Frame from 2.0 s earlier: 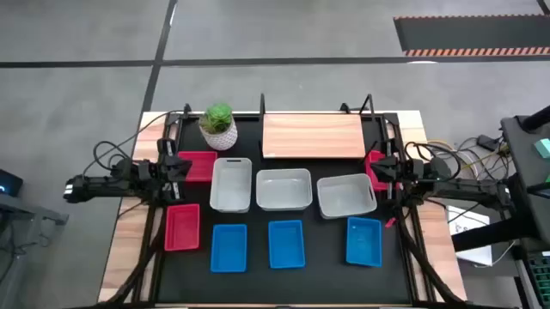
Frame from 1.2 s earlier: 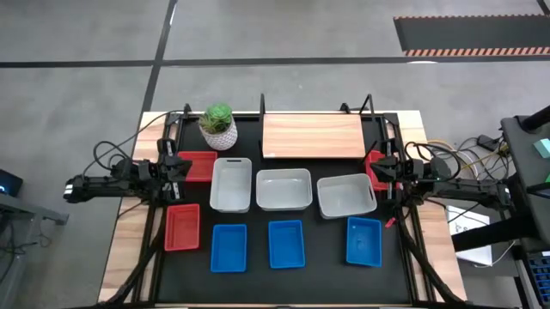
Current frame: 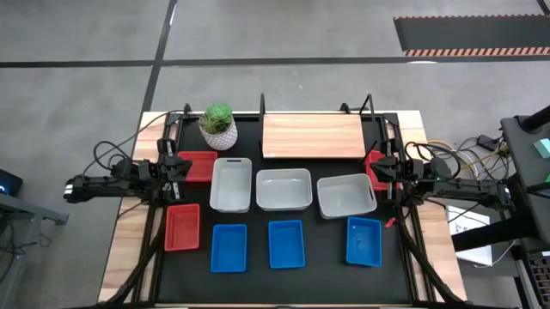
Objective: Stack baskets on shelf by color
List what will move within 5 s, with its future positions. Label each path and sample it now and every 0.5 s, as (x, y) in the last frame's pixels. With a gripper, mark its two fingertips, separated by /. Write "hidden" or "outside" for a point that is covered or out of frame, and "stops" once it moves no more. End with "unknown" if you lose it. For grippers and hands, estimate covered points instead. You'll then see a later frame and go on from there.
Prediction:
left gripper: (192, 163)/(192, 163) (192, 163)/(192, 163) (193, 162)/(193, 162) (203, 165)/(203, 165) (209, 164)/(209, 164) (212, 161)/(212, 161) stops
right gripper: (370, 165)/(370, 165) (370, 165)/(370, 165) (357, 167)/(357, 167) (356, 167)/(356, 167) (348, 165)/(348, 165) (329, 166)/(329, 167) (295, 179)/(298, 184) (289, 168)/(305, 191) (304, 181)/(318, 197) (304, 186)/(320, 196) (306, 190)/(317, 194)

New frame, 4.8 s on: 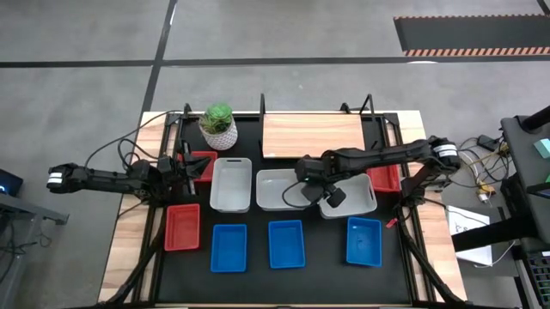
white plastic basket: (284, 190) (284, 190) (286, 181) (295, 164) (298, 144) (297, 123) (293, 127) (290, 130) (287, 132) (283, 133) (281, 134)
right gripper: (303, 189)/(320, 195) (309, 191)/(313, 192) (308, 190)/(312, 191) (305, 182)/(308, 184) (300, 166)/(302, 168) (294, 144)/(297, 147) (293, 146)/(296, 149) (293, 149)/(296, 151) (294, 142)/(297, 144) (296, 135)/(299, 137) (296, 131)/(302, 132)

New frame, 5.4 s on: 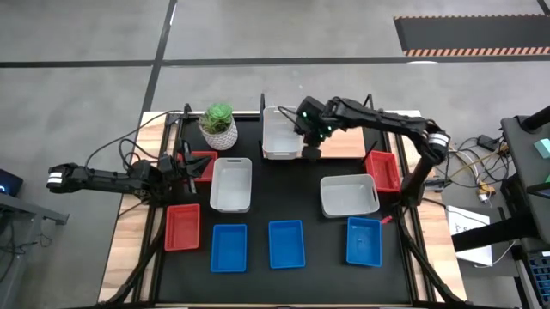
red plastic basket: (182, 227) (182, 227) (182, 227) (182, 227) (182, 227) (182, 227) (182, 227) (181, 235) (188, 243) (238, 205) (290, 163)
left gripper: (211, 158)/(211, 158) (226, 170)/(226, 170) (241, 182)/(241, 182) (229, 228)/(225, 233) (201, 255)/(191, 263) (189, 249)/(178, 259) (186, 243)/(179, 254) (183, 252)/(181, 257) (183, 258)/(181, 262) (230, 223)/(229, 226) (287, 184)/(287, 187)
right gripper: (294, 130)/(308, 132) (307, 149)/(313, 156) (320, 168)/(318, 180) (325, 176)/(319, 190) (324, 177)/(318, 191) (324, 178)/(318, 191) (324, 178)/(318, 191) (324, 178)/(318, 191) (324, 178)/(318, 191) (325, 177)/(321, 191) (335, 172)/(328, 188)

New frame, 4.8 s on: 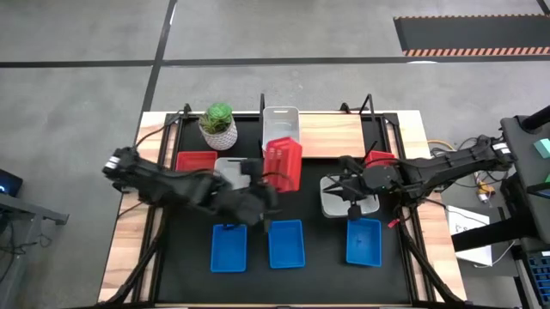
red plastic basket: (282, 165) (302, 161) (323, 141) (319, 141) stops
left gripper: (278, 186)/(278, 190) (300, 180)/(301, 183) (319, 160)/(320, 163) (320, 159)/(321, 162) (321, 158)/(321, 160) (318, 158)/(320, 167) (297, 179)/(297, 196) (264, 203)/(254, 216) (251, 196)/(249, 204) stops
right gripper: (327, 176)/(323, 191) (348, 166)/(334, 185) (354, 165)/(337, 185) (355, 164)/(338, 184) (357, 164)/(339, 184) (357, 164)/(339, 184) (352, 162)/(334, 184) (321, 162)/(318, 183) (304, 158)/(309, 172) (311, 154)/(315, 168) (316, 154)/(318, 158)

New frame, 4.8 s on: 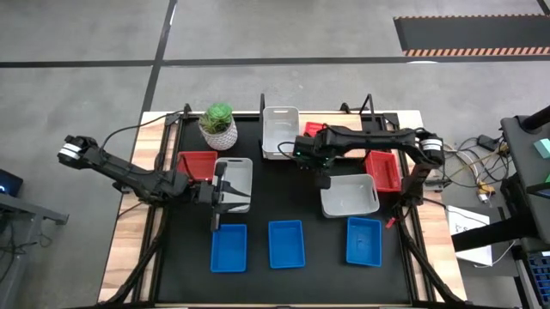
left gripper: (251, 196)/(249, 204) (251, 196)/(249, 205) (251, 197)/(250, 205) (252, 197)/(250, 205) (252, 197)/(250, 205) (252, 198)/(250, 205) (252, 194)/(251, 202) (257, 190)/(256, 198) (265, 209)/(263, 216) (251, 210)/(249, 216) (243, 203)/(241, 211)
right gripper: (315, 157)/(316, 162) (318, 149)/(320, 152) (325, 135)/(328, 137) (328, 130)/(332, 130) (327, 131)/(333, 132) (321, 134)/(332, 138) (309, 131)/(316, 147) (301, 140)/(303, 164) (305, 180)/(312, 199) (305, 197)/(316, 217) (299, 201)/(313, 223)

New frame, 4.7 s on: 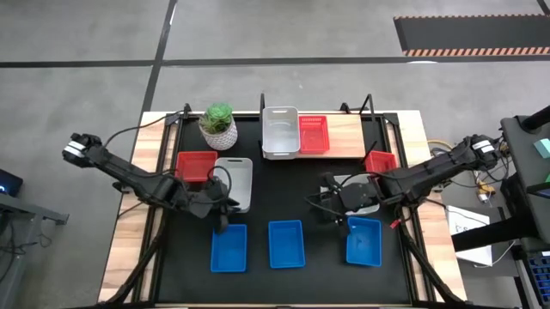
blue plastic basket: (286, 244) (286, 244) (286, 244) (286, 244) (286, 244) (286, 244) (287, 239) (299, 193) (327, 136) (342, 129) (353, 135)
left gripper: (241, 203)/(239, 210) (245, 203)/(243, 211) (249, 203)/(247, 211) (251, 202)/(249, 210) (251, 199)/(249, 208) (251, 197)/(249, 206) (244, 192)/(244, 200) stops
right gripper: (303, 198)/(316, 219) (296, 204)/(311, 225) (288, 209)/(306, 231) (285, 223)/(300, 242) (285, 243)/(293, 257) (285, 262)/(287, 267) (291, 256)/(293, 260) (305, 207)/(307, 210) (331, 149)/(333, 152) (345, 142)/(346, 144) (354, 148)/(356, 150)

